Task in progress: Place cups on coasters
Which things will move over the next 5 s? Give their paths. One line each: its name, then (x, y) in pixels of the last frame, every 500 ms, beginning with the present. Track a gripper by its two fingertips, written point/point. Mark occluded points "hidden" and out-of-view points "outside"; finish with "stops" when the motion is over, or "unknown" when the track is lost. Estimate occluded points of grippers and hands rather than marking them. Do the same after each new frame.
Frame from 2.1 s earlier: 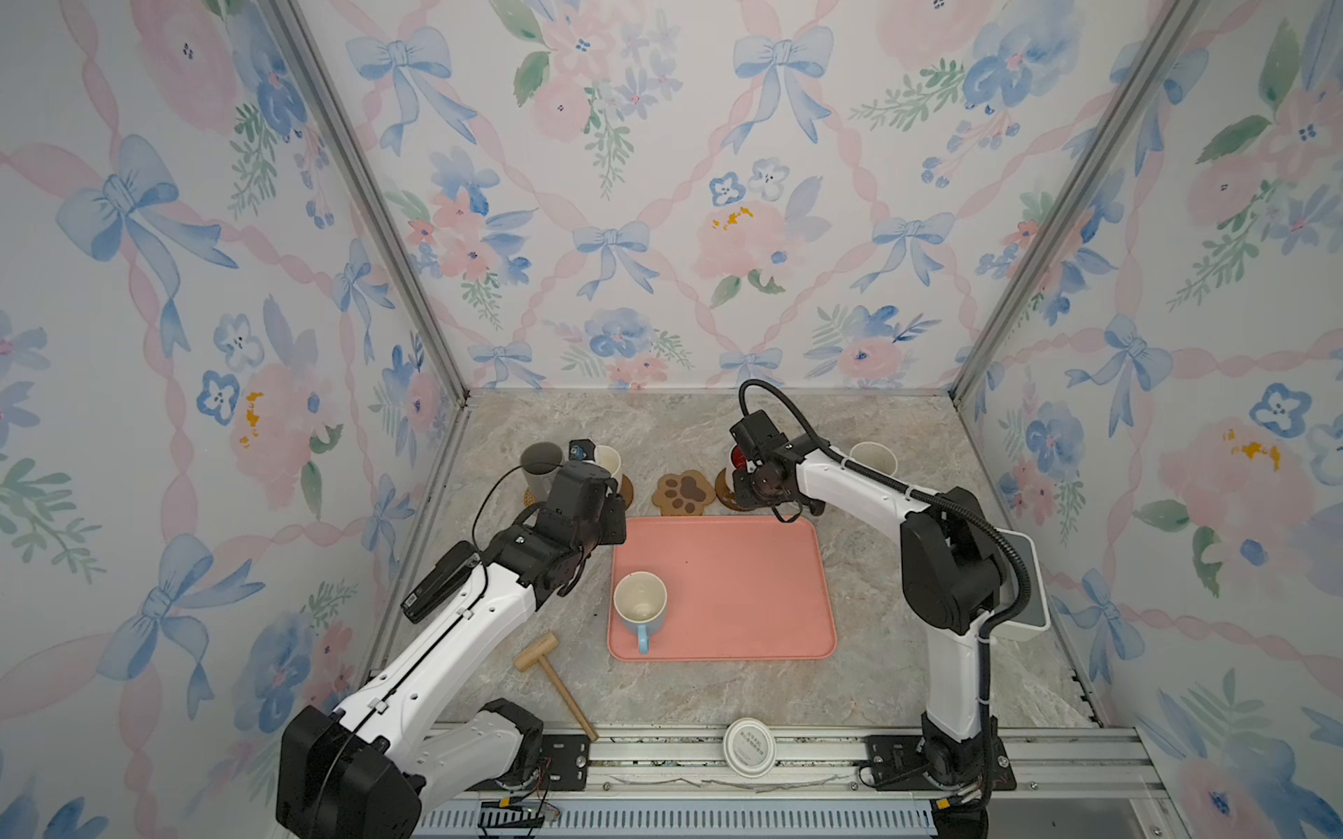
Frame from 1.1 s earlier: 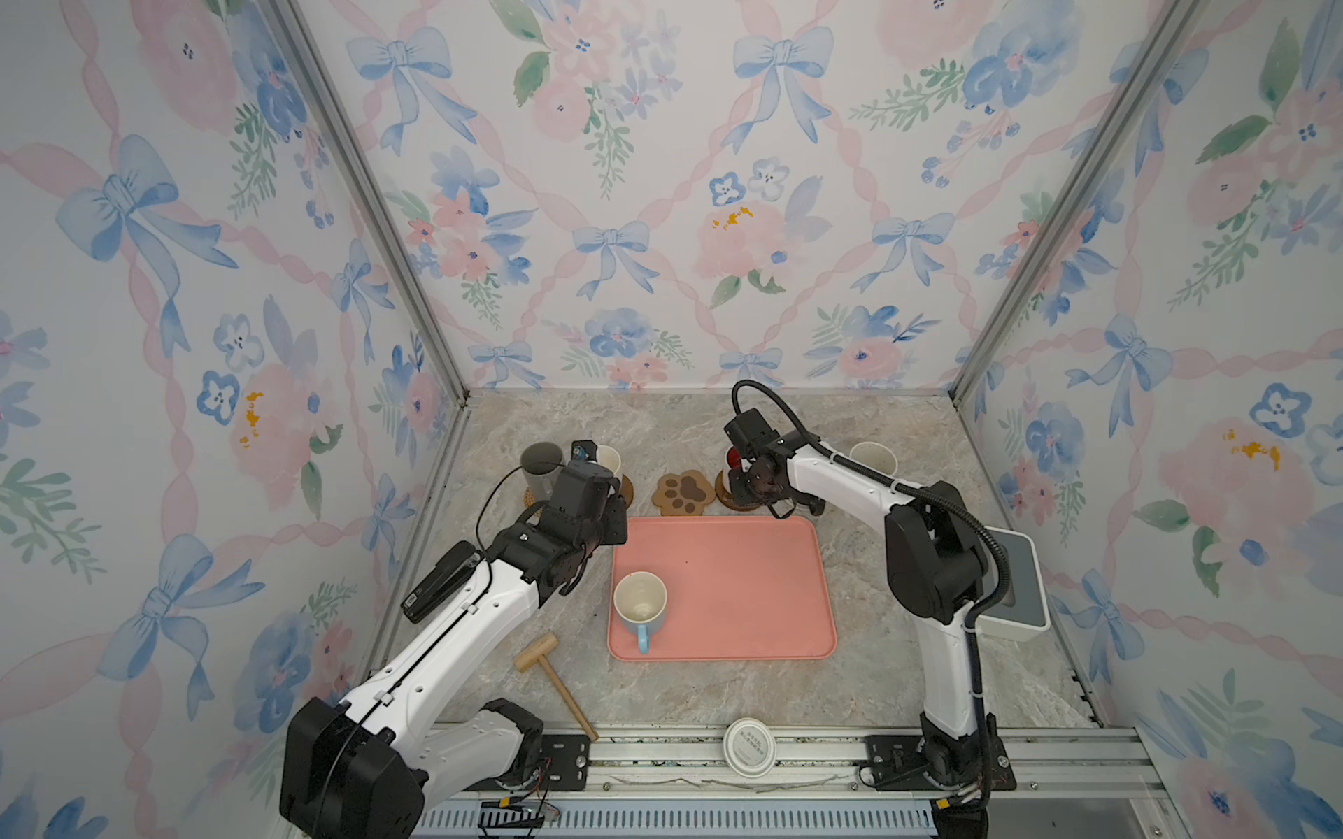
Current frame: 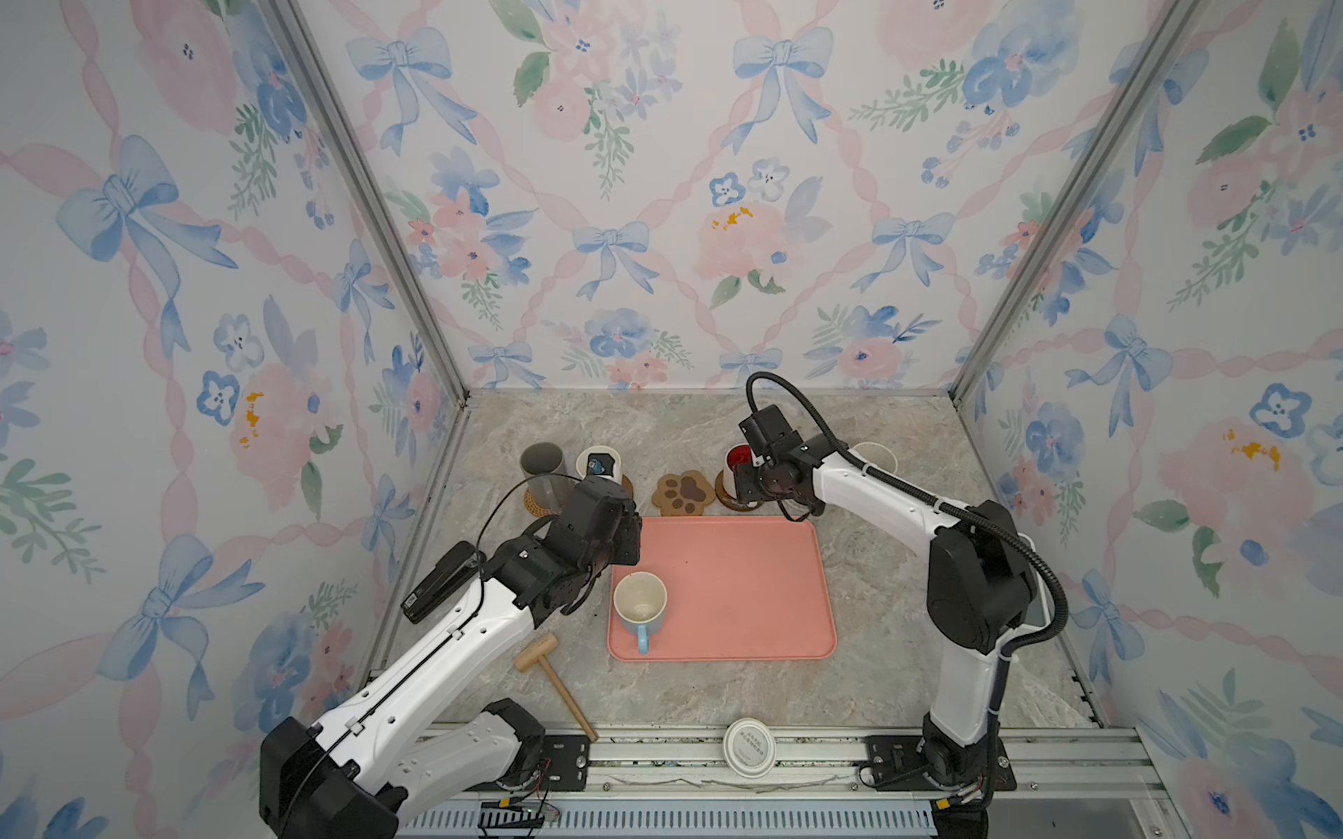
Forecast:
light blue mug: (640, 606) (640, 606) hidden (640, 606) (640, 606) (640, 606) (640, 605) (641, 602) (645, 587) (654, 556) (671, 505)
robot's left gripper: (610, 523)/(638, 523) (644, 580)/(671, 582) (650, 625)/(674, 627) (652, 650)/(674, 652) (637, 673)/(660, 675) (627, 653)/(654, 652) (625, 637)/(648, 635) (635, 632)/(649, 632) (638, 630)/(642, 630) (649, 597)/(652, 597) (660, 538)/(663, 538)
robot's right gripper: (738, 488)/(769, 484) (735, 483)/(770, 479) (741, 494)/(777, 489) (744, 497)/(780, 491) (744, 498)/(781, 492) (748, 503)/(785, 497) (767, 501)/(806, 497) (771, 504)/(810, 501) (777, 506)/(816, 503) (789, 502)/(829, 501) (810, 502)/(851, 503)

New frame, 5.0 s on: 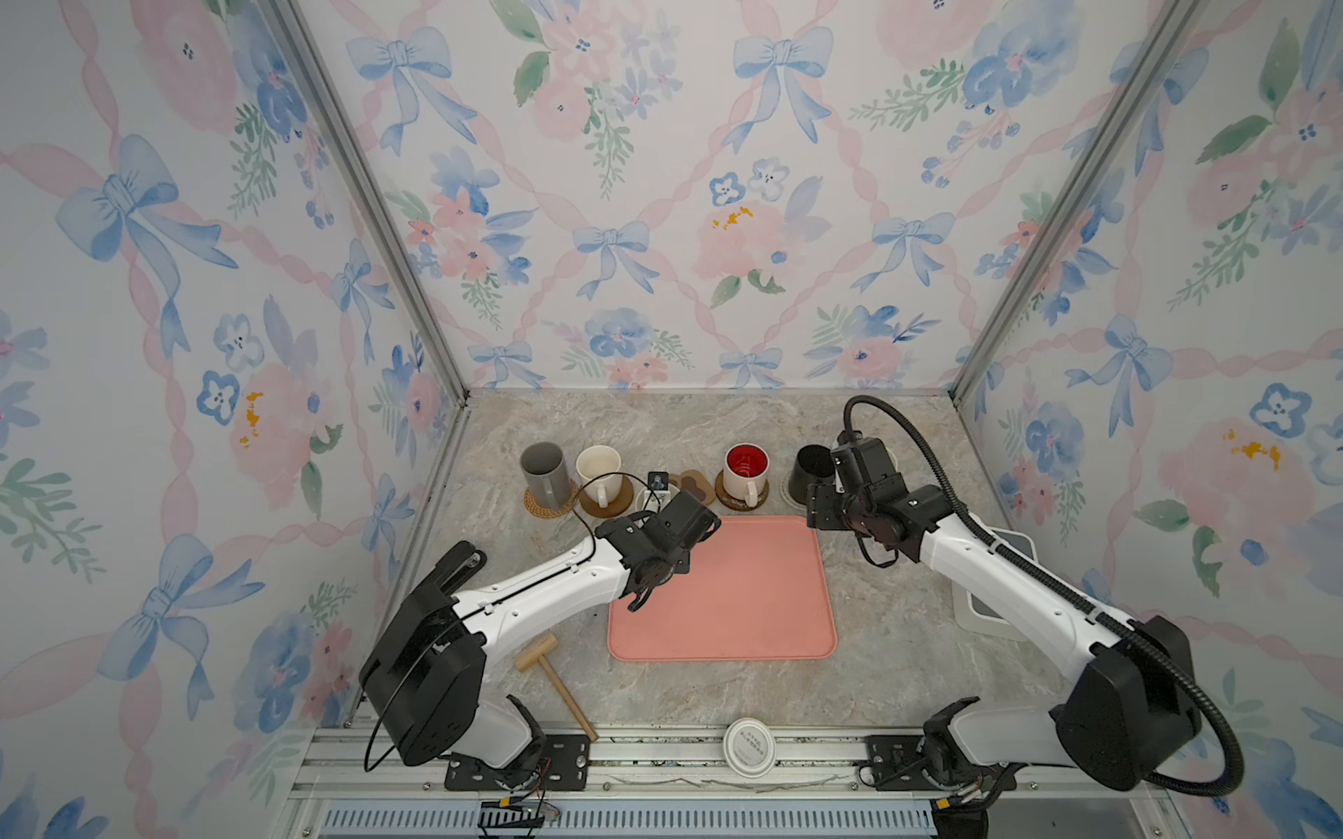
light blue mug: (671, 505) hidden hidden hidden hidden hidden hidden (680, 474) stops
robot's left gripper: (657, 543)/(660, 543) (680, 496)/(683, 496) (685, 495)/(688, 495) (683, 497)/(686, 498) (677, 499)/(680, 499) (671, 498)/(691, 499) (659, 490)/(683, 491) (627, 491)/(656, 491) (597, 503)/(629, 503) (558, 525)/(592, 522) (510, 545)/(545, 534)
robot's right gripper: (809, 502)/(850, 503) (821, 503)/(863, 505) (819, 507)/(860, 509) (819, 507)/(860, 509) (819, 507)/(860, 509) (819, 507)/(861, 510) (858, 507)/(911, 511) (869, 517)/(921, 521) (867, 504)/(918, 507) stops

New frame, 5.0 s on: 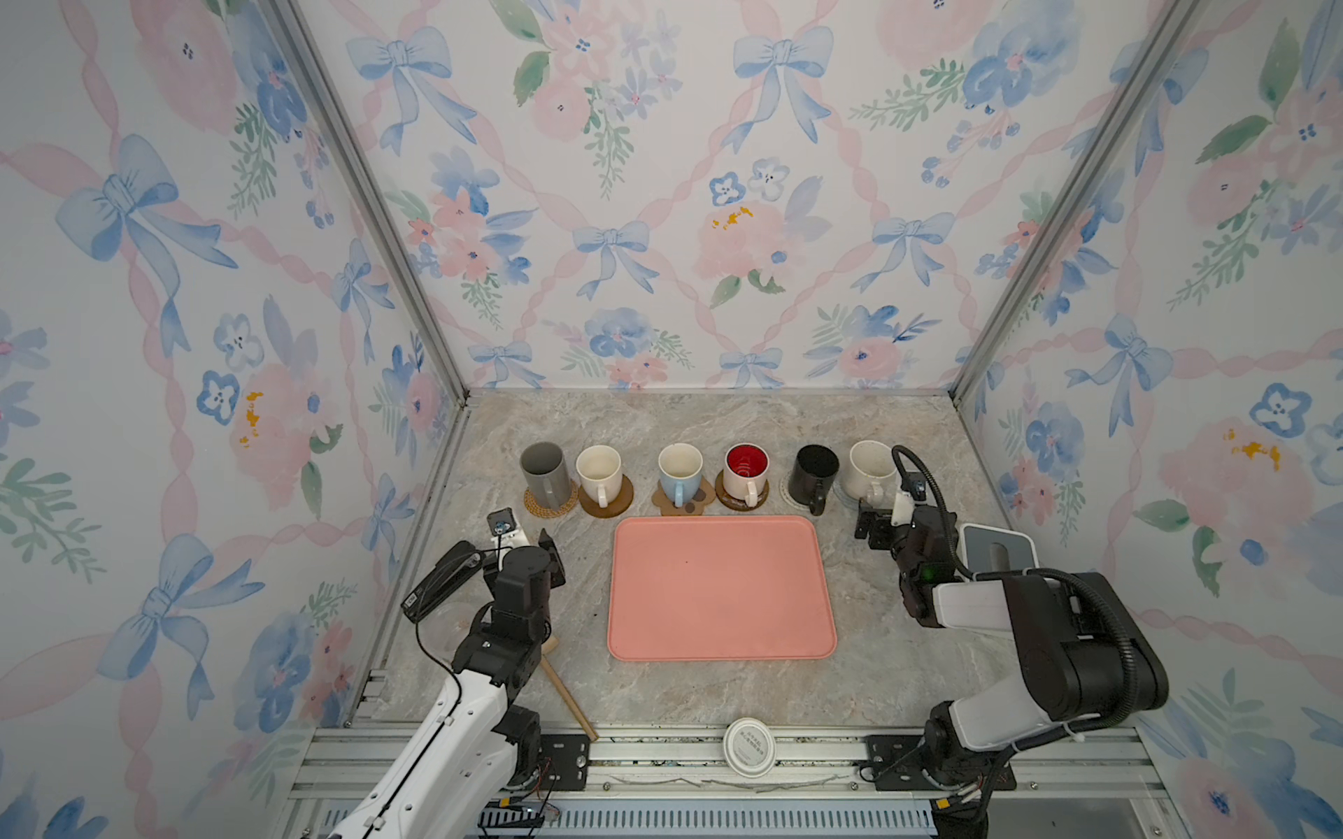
robot's left gripper: (508, 545)/(543, 534) (510, 538)/(543, 528) (514, 535)/(548, 526) (506, 534)/(540, 523) (504, 533)/(539, 522) (502, 532)/(537, 521) (501, 530)/(536, 520) (497, 528)/(532, 518) (500, 524)/(536, 515) (508, 517)/(546, 510) (524, 519)/(566, 518)

